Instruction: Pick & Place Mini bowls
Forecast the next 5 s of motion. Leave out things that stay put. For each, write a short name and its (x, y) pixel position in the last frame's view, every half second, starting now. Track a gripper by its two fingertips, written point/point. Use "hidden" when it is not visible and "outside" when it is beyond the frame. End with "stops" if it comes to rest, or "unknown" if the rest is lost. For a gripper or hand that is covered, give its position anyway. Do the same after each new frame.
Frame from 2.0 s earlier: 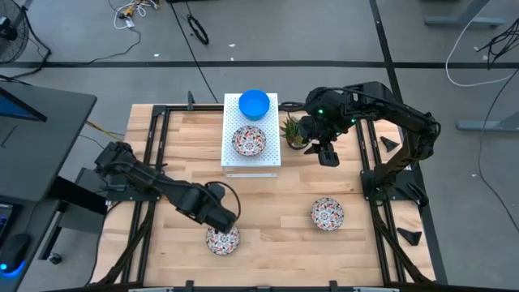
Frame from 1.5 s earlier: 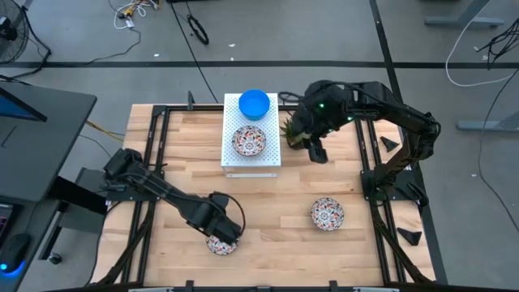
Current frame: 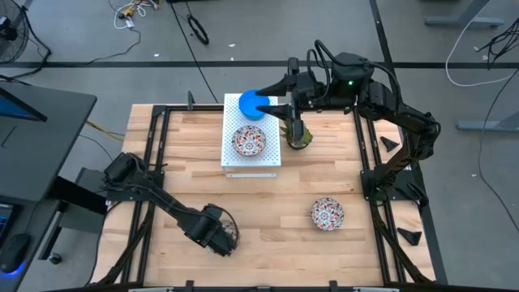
patterned mini bowl: (222, 238) (223, 238) (226, 238) (221, 223) (216, 193) (220, 165) (232, 151) (243, 136) (248, 134) (249, 138) (249, 140)
robot's left gripper: (202, 229)/(214, 236) (206, 230)/(216, 236) (216, 228)/(216, 229) (212, 215)/(212, 215) (206, 191)/(206, 191) (210, 168)/(211, 168) (218, 144)/(218, 144) (235, 129)/(235, 129) (235, 132)/(235, 132) (236, 137)/(237, 137) (234, 136)/(238, 136)

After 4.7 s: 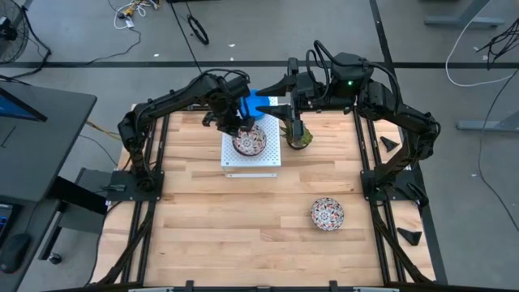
robot's left gripper: (235, 136)/(237, 137) (233, 135)/(238, 136) (230, 127)/(239, 131) (227, 122)/(232, 133) (216, 138)/(218, 150) (207, 153)/(208, 165) (206, 157)/(207, 168) (203, 155)/(203, 166) stops
robot's right gripper: (256, 108)/(255, 94) (256, 108)/(255, 94) (256, 108)/(255, 94) (256, 108)/(255, 94) (256, 105)/(256, 93) (255, 107)/(255, 96) (243, 125)/(244, 116) (240, 127)/(241, 118) (240, 128)/(241, 120) (273, 153)/(278, 143) (296, 160)/(302, 151)

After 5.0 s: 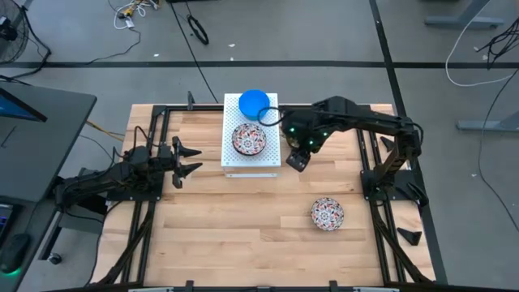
patterned mini bowl: (328, 214) (328, 214) (328, 214) (328, 214) (327, 215) (327, 218) (324, 216) (309, 187) (305, 172) (289, 163) (274, 145)
robot's right gripper: (296, 160)/(302, 151) (325, 172)/(330, 164) (339, 179)/(346, 174) (331, 198)/(338, 193) (331, 209)/(337, 203) (334, 210)/(335, 209) (336, 213)/(336, 212) (321, 185)/(321, 185) (318, 174)/(318, 174) (304, 166)/(304, 166) (284, 149)/(284, 149)

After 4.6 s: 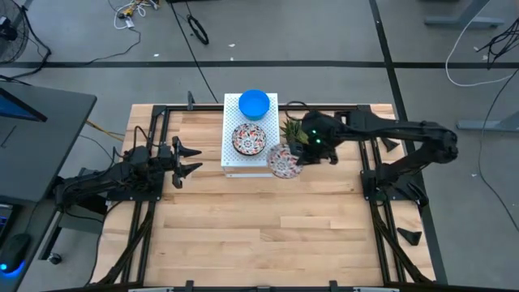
patterned mini bowl: (285, 161) (271, 141) (255, 129) (252, 135) (249, 137) (250, 137) stops
robot's right gripper: (297, 164)/(298, 164) (283, 145)/(283, 145) (269, 131)/(269, 131) (267, 136)/(267, 137) (261, 138)/(261, 138) (258, 138)/(264, 138) (261, 135)/(269, 134) (258, 133)/(267, 132) (256, 131)/(266, 129) stops

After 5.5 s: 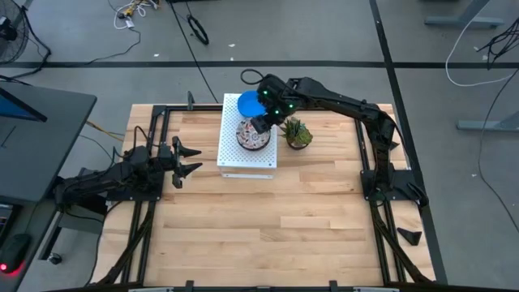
robot's right gripper: (259, 129)/(266, 125) (259, 130)/(265, 125) (258, 122)/(264, 116) (248, 116)/(254, 111) (244, 119)/(246, 117) (251, 125)/(252, 123) (253, 129)/(254, 128) (261, 123)/(263, 119) (295, 118)/(298, 112) (321, 126)/(326, 121) (328, 129)/(333, 123)

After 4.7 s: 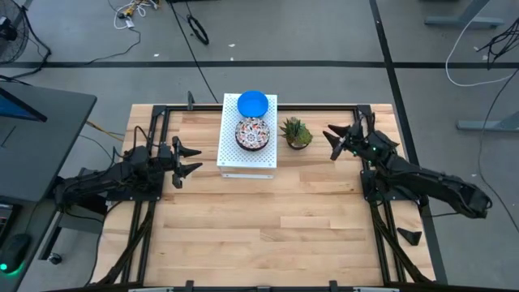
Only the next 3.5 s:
robot's right gripper: (323, 131)/(328, 125) (331, 127)/(336, 121) (338, 124)/(343, 118) stops

